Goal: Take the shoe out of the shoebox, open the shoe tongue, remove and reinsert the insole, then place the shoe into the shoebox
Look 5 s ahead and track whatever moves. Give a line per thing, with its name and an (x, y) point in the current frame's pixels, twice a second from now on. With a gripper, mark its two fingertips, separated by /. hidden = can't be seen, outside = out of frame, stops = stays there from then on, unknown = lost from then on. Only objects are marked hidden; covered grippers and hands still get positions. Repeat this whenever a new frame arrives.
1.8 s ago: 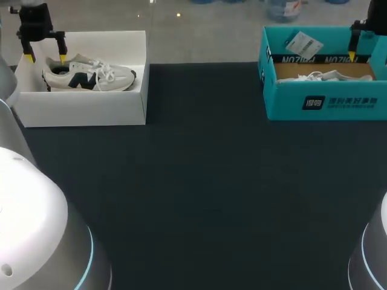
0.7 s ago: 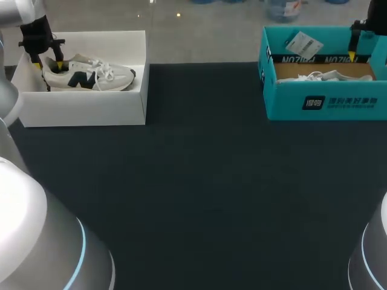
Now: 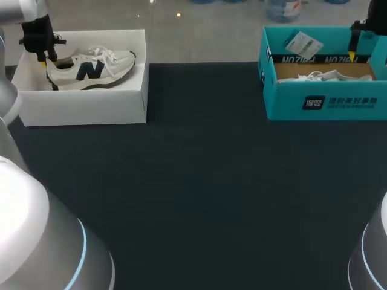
white sneaker with black N logo: (90, 69) (88, 68) (88, 67) (85, 61) (79, 47) (77, 28) (78, 13) (79, 12) (79, 15) (93, 46) (111, 83)
robot's left gripper: (53, 68)/(49, 68) (51, 68)/(48, 68) (50, 66)/(47, 65) (44, 55)/(41, 55) (34, 44)/(31, 43) (30, 18)/(27, 18) (32, 9)/(29, 8) (32, 8)/(28, 7) (32, 10)/(28, 9) (38, 32)/(34, 32) (58, 76)/(54, 75)

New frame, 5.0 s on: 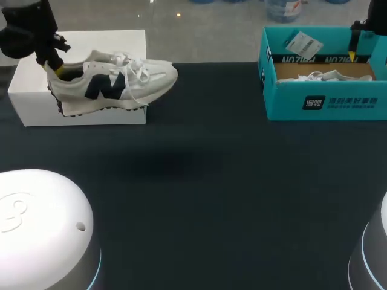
white sneaker with black N logo: (111, 83) (122, 100) (127, 108) (136, 115) (173, 148) (202, 176) (208, 181) (215, 186) (218, 197) (220, 208) (219, 209)
robot's left gripper: (58, 76)/(54, 75) (72, 99)/(69, 97) (72, 100)/(69, 98) (79, 107)/(76, 106) (121, 144)/(118, 142) (138, 165)/(135, 164) (142, 159)/(138, 158) (157, 172)/(154, 170) (164, 192)/(161, 190) (168, 200)/(164, 199) (180, 197)/(155, 187)

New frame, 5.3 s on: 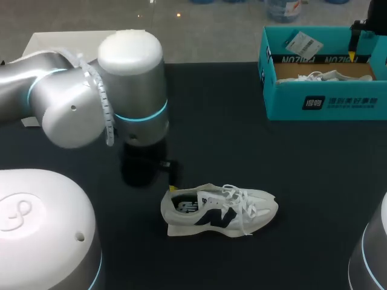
robot's left gripper: (170, 188)/(137, 181) (134, 182)/(101, 181) (124, 182)/(93, 184) (109, 173)/(79, 186) (103, 174)/(79, 201) (101, 174)/(80, 203) (94, 169)/(80, 202) (96, 176)/(84, 207) (89, 181)/(77, 210) (91, 182)/(79, 210) (95, 184)/(84, 213)

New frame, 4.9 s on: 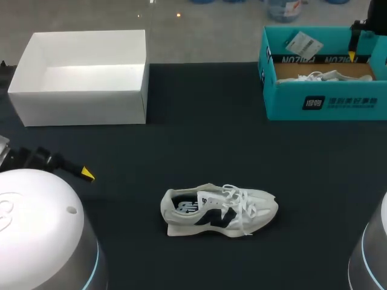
robot's left gripper: (92, 182)/(81, 211) (112, 191)/(102, 221) (136, 200)/(127, 229) (153, 202)/(147, 231) (165, 203)/(160, 233) (172, 204)/(169, 233) (176, 203)/(172, 231) (177, 203)/(173, 229) (180, 199)/(175, 224) stops

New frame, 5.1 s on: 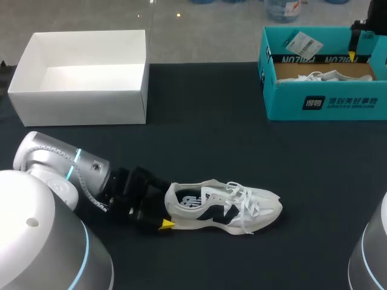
robot's right gripper: (354, 61)/(384, 64) (354, 61)/(384, 64) (354, 61)/(384, 64) (354, 61)/(384, 64) (332, 63)/(362, 69) (305, 86)/(337, 92) (287, 107)/(319, 114) (289, 108)/(321, 115) (282, 109)/(315, 114) (250, 122)/(284, 127) (230, 133)/(264, 140)

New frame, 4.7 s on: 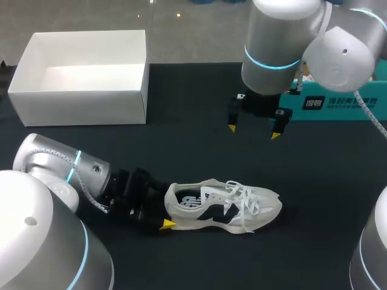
robot's right gripper: (235, 130)/(269, 136) (231, 133)/(265, 140) (227, 137)/(261, 144) (210, 168)/(244, 174) (198, 182)/(233, 186) (194, 194)/(228, 194) (200, 198)/(227, 197) (224, 192)/(226, 192) (240, 186)/(244, 186) (221, 183)/(242, 185) (241, 184)/(242, 184)

